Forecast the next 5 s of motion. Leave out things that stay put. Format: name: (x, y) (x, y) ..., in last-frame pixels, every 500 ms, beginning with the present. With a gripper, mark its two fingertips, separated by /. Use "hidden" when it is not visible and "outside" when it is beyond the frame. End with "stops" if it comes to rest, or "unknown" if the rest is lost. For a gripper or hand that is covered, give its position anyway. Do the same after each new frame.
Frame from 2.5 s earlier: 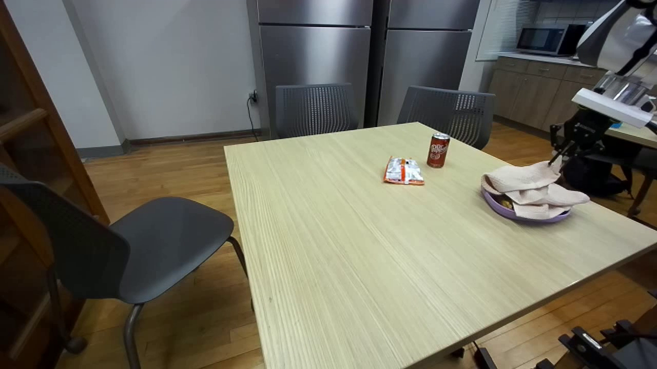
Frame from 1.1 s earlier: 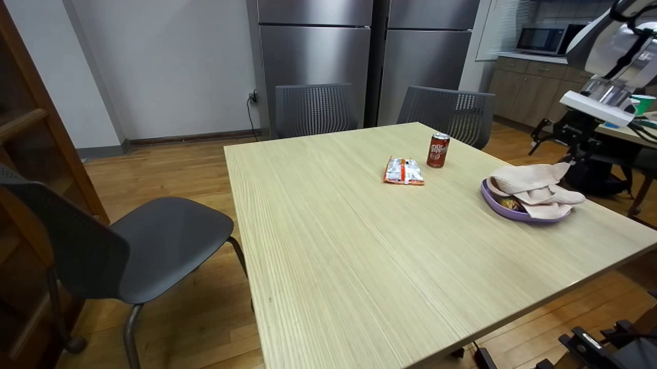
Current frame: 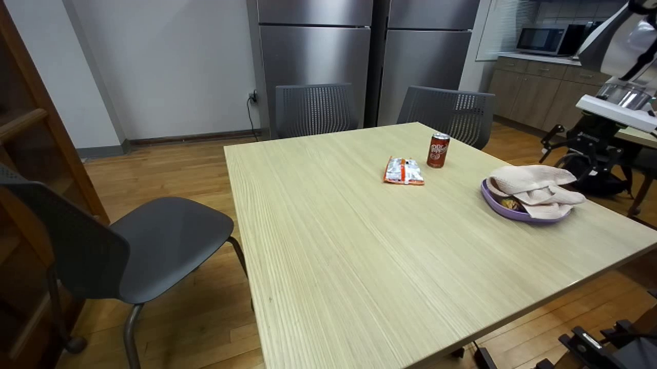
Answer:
gripper: (579, 182)/(543, 165) (584, 193)/(545, 177) (591, 203)/(549, 188) (591, 207)/(548, 193) (580, 208)/(554, 199) (564, 205)/(563, 204) (561, 202)/(559, 202) (560, 203)/(559, 202) (567, 203)/(566, 202) (570, 204)/(569, 204) (574, 211)/(573, 211)

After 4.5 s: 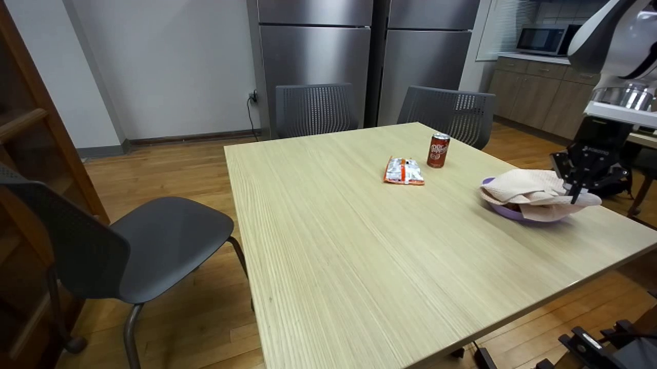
pale pink towel: (539, 193) (540, 195) (542, 201) (545, 208) stops
gripper: (570, 204)/(569, 203) (574, 211)/(573, 210) (582, 222)/(574, 220) (604, 225)/(566, 214) (611, 218)/(561, 204) (613, 214)/(566, 200) (611, 218)/(570, 200) (597, 217)/(562, 198) (590, 209)/(558, 191) (587, 209)/(557, 191) (575, 208)/(558, 198)

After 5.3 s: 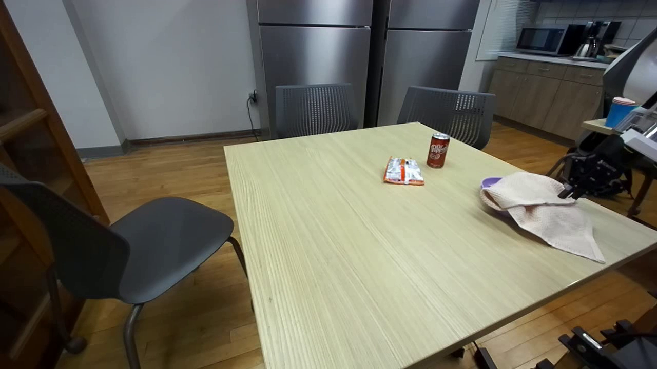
gripper: (569, 204)/(562, 200) (565, 197)/(564, 196) (557, 184)/(556, 183) (550, 174)/(549, 173) (547, 162)/(545, 161) (544, 149)/(543, 148) (540, 141)/(538, 141) (538, 139)/(537, 138) (533, 142)/(532, 141) (521, 158)/(519, 158) (522, 170)/(520, 169)

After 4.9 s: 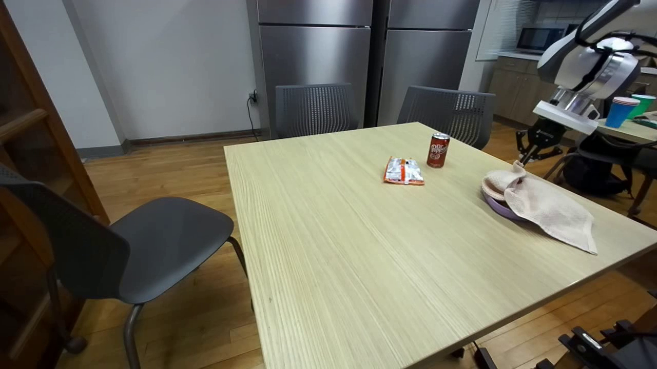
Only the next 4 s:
gripper: (521, 169)/(520, 168) (532, 173)/(515, 166) (544, 173)/(514, 160) (550, 170)/(519, 157) (570, 165)/(536, 152) (593, 163)/(554, 149) (604, 166)/(560, 151) (612, 168)/(565, 156) (616, 168)/(567, 156)

